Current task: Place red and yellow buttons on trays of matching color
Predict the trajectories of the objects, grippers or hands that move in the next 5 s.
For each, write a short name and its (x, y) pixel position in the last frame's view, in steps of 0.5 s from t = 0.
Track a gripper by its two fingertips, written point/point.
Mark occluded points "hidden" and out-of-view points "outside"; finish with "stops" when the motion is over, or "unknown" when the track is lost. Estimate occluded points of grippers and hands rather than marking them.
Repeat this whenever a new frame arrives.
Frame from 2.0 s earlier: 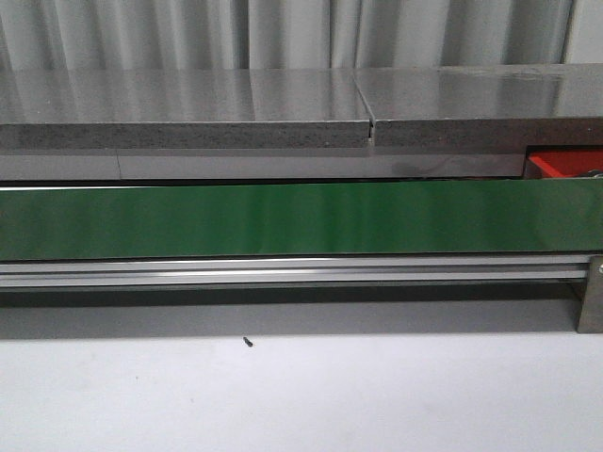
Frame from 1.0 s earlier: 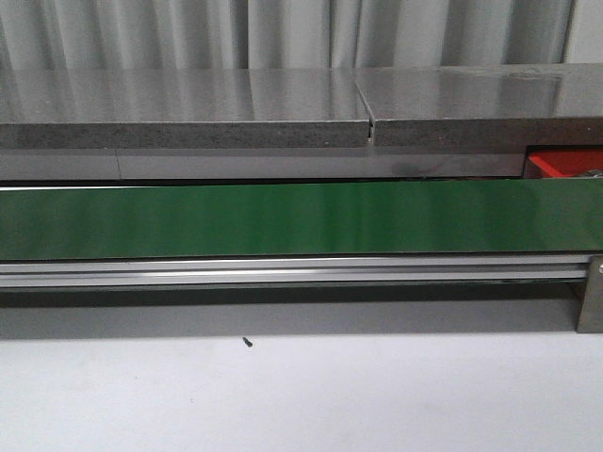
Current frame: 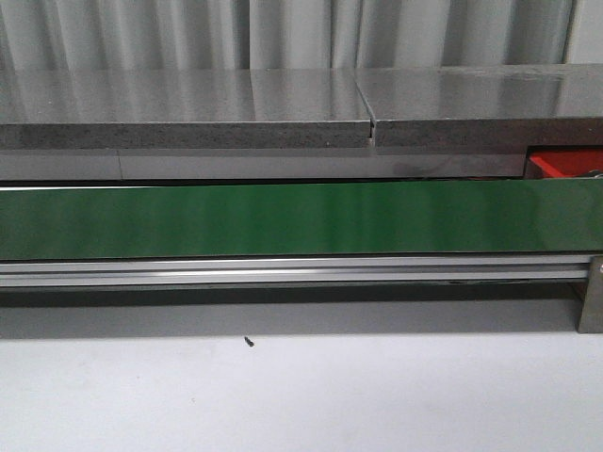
red push button: hidden hidden hidden hidden hidden hidden hidden (27, 187) (50, 187) (74, 186) (99, 186)

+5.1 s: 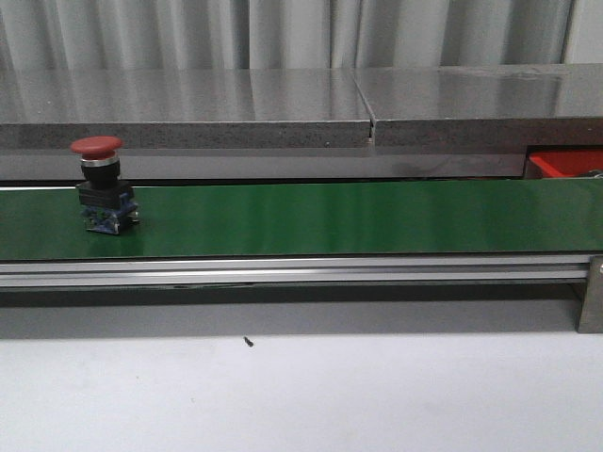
red push button: (105, 186) (131, 186) (155, 185) (180, 184) (205, 184) (230, 184) (253, 183) (277, 183) (301, 182) (326, 181) (350, 181)
yellow push button: hidden hidden hidden hidden hidden hidden hidden (2, 199) (11, 195) (36, 195) (61, 194)
robot's right gripper: outside outside outside outside outside outside outside outside outside (421, 70)/(476, 71) (337, 142)/(386, 136)

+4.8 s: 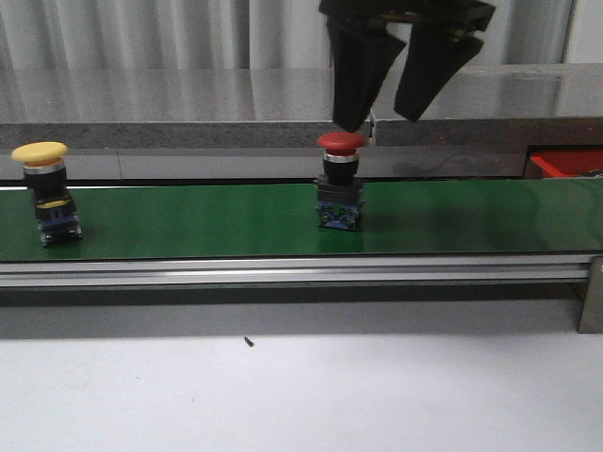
red push button: (340, 181) (364, 181) (409, 128) (526, 103) hidden hidden hidden hidden hidden hidden hidden
yellow push button: (50, 194) (77, 194) (104, 193) (131, 193) (160, 192) (189, 192) (218, 191) (240, 191) (262, 190) (287, 190) (312, 189)
robot's right gripper: (355, 115)/(405, 111) (343, 164)/(374, 159) (348, 134)/(377, 131) (506, 84)/(537, 84) outside outside outside outside outside outside (521, 72)/(570, 74)

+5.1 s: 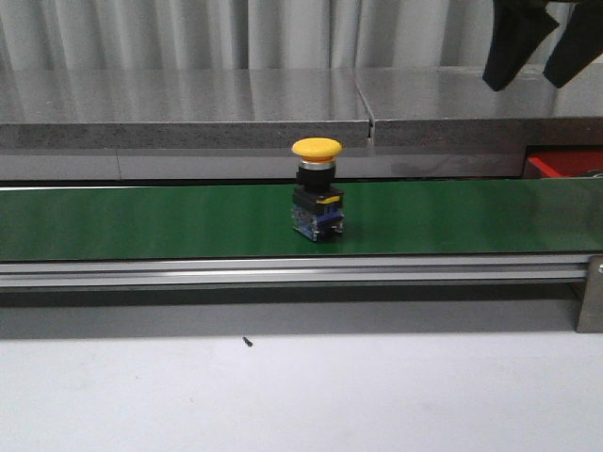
yellow push button: (318, 189) (348, 189) (376, 188) (408, 171) (450, 131) hidden hidden hidden hidden hidden hidden
robot's right gripper: (500, 77)/(549, 79) (444, 112)/(483, 107) (392, 143)/(428, 142) (374, 151)/(399, 149) (393, 94)/(418, 95) (574, 98)/outside outside outside outside outside outside

